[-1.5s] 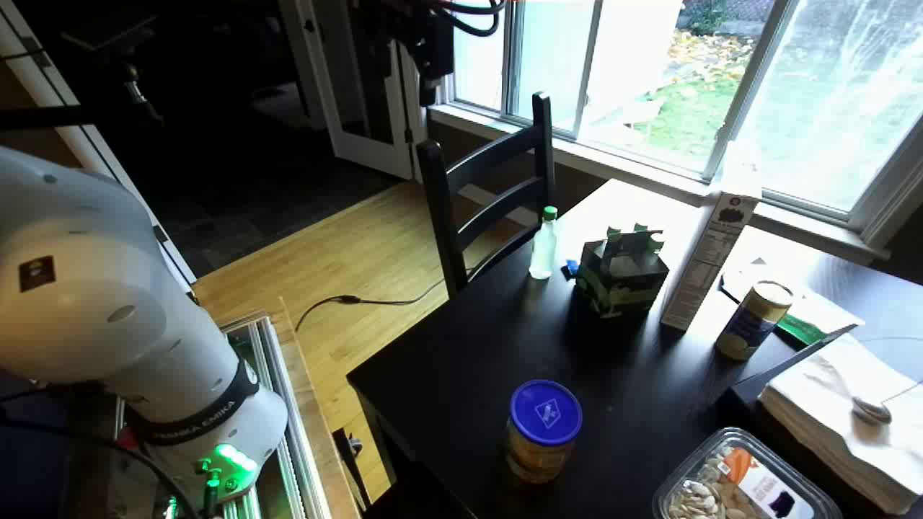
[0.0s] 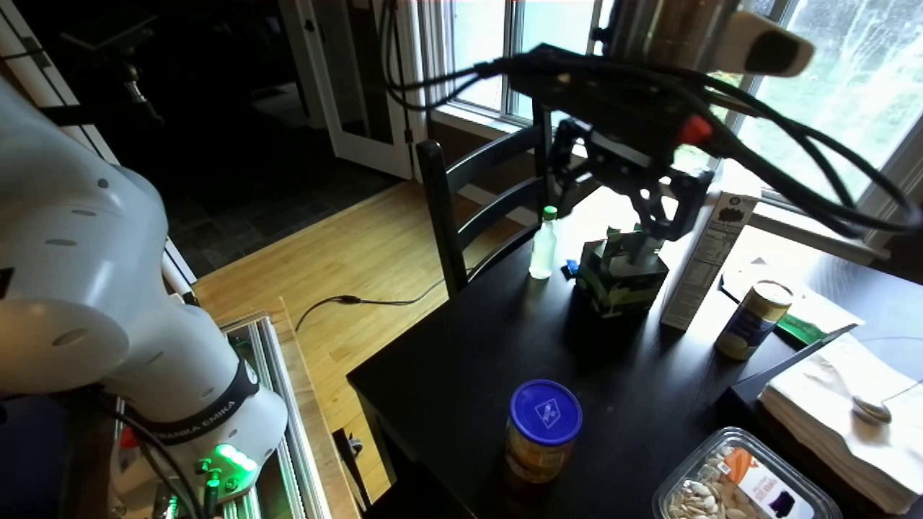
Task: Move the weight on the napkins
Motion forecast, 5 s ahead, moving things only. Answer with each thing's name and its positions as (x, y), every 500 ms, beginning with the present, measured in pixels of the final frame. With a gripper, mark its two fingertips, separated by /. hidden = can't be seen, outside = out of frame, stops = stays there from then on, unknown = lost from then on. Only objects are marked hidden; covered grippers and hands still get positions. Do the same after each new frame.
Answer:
gripper: (636, 261)/(569, 220) (768, 355)/(686, 295) (777, 356)/(696, 295) (810, 377)/(733, 312) (880, 409)/(799, 345) outside/(843, 364) outside/(858, 368) outside/(865, 366) outside/(848, 351) (902, 396)/(865, 371) (903, 387)/(895, 382)

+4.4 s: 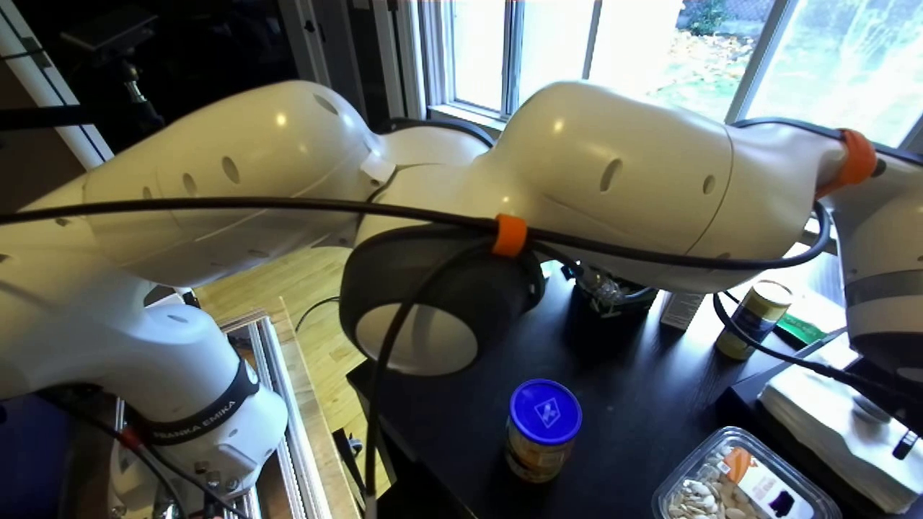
gray oval napkin weight: (870, 409) (870, 409) (879, 402) (881, 389) (869, 369) (859, 360) (857, 362) (867, 386) (873, 405) stops
gripper: (905, 399)/(860, 368) (903, 387)/(893, 381) (901, 384)/(899, 382) (915, 361)/(913, 360) (895, 336)/(893, 335) (890, 338)/(889, 337) (890, 341)/(888, 340) (917, 355)/(881, 331) outside/(876, 340) outside/(841, 338) outside/(850, 271)

